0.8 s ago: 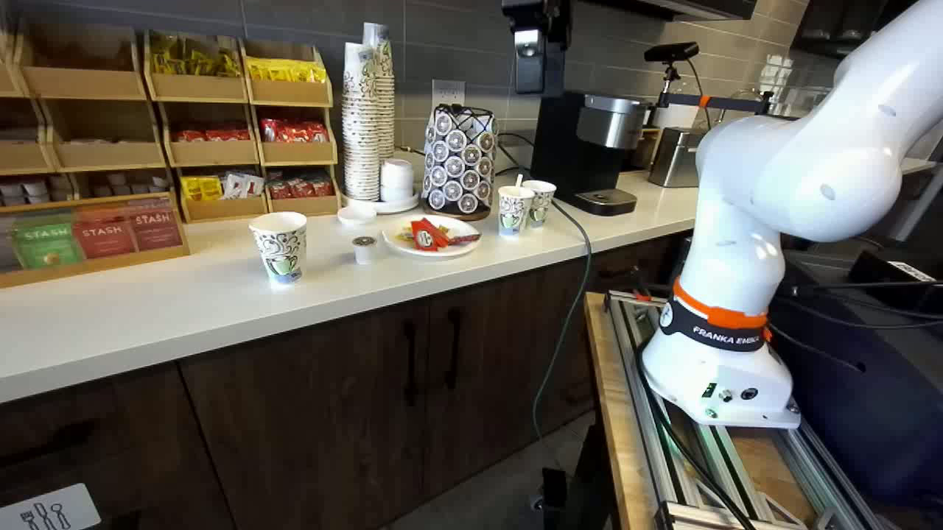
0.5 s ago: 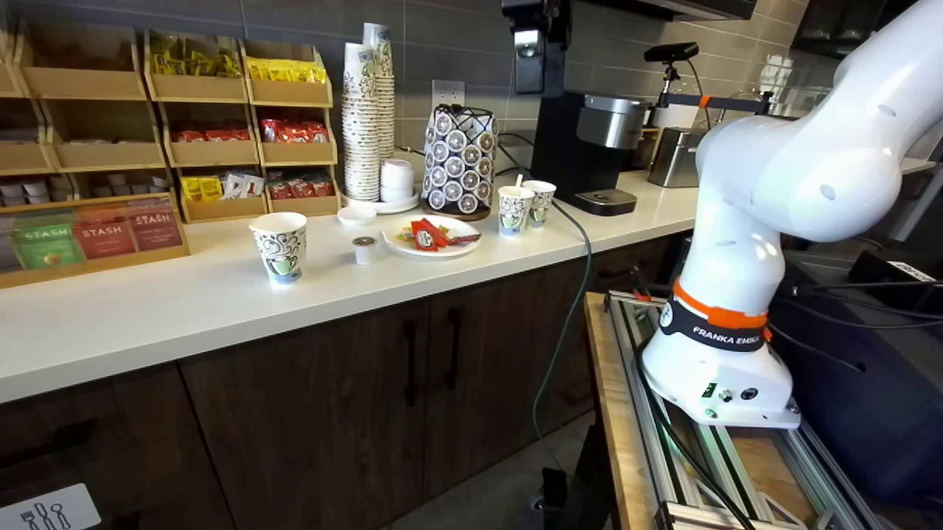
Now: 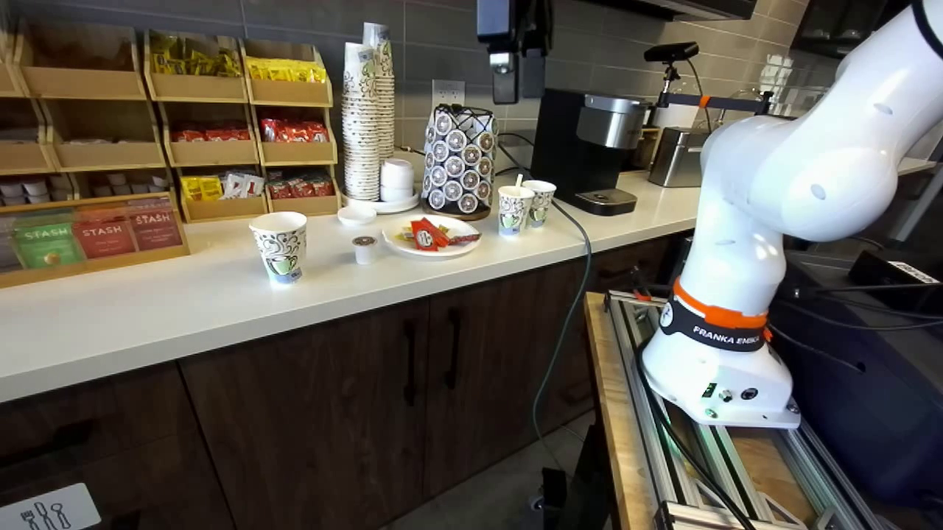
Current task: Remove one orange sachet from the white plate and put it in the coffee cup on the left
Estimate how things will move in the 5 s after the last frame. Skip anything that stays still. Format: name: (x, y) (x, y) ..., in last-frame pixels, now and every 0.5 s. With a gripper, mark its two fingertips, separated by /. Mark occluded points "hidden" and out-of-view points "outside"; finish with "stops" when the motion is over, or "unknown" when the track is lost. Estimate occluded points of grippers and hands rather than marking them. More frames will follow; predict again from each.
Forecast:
gripper: (531, 98)/(506, 105) (467, 132)/(444, 144) (428, 180)/(417, 193) (427, 219)/(418, 231) (426, 218)/(416, 229) (415, 211)/(409, 224) (413, 212)/(416, 226) (414, 220)/(420, 230) (414, 224)/(415, 226) (413, 229)/(413, 229) (410, 229)/(416, 233)

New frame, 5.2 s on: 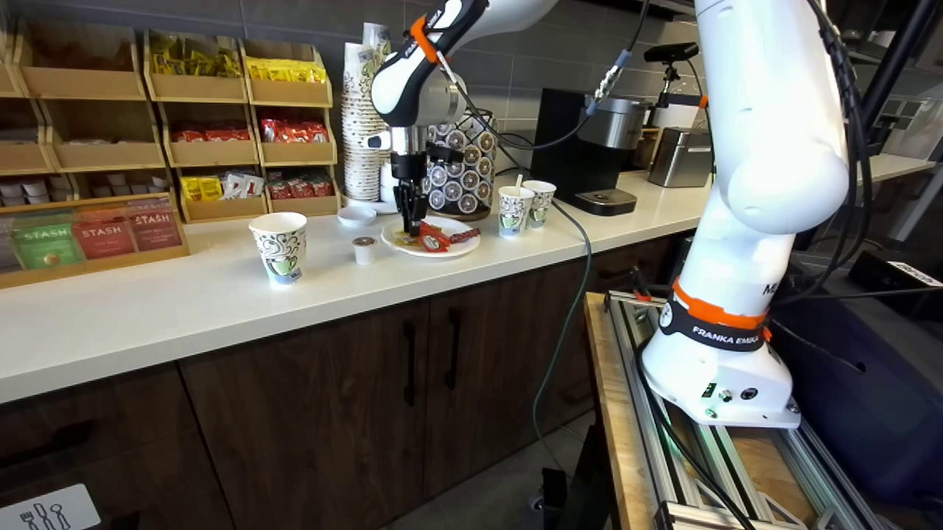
orange sachet: (430, 239) (433, 239) (432, 227) (407, 192) (348, 145) (301, 137) (277, 157) (272, 182) (276, 209) hidden hidden
gripper: (410, 232)/(416, 236) (417, 235)/(417, 236) (419, 219)/(419, 219) (401, 176)/(401, 176) (341, 121)/(341, 122) (285, 105)/(285, 105) (259, 127)/(259, 127) (248, 162)/(248, 162) (256, 191)/(256, 191) (274, 184)/(283, 194) (330, 164)/(349, 178)

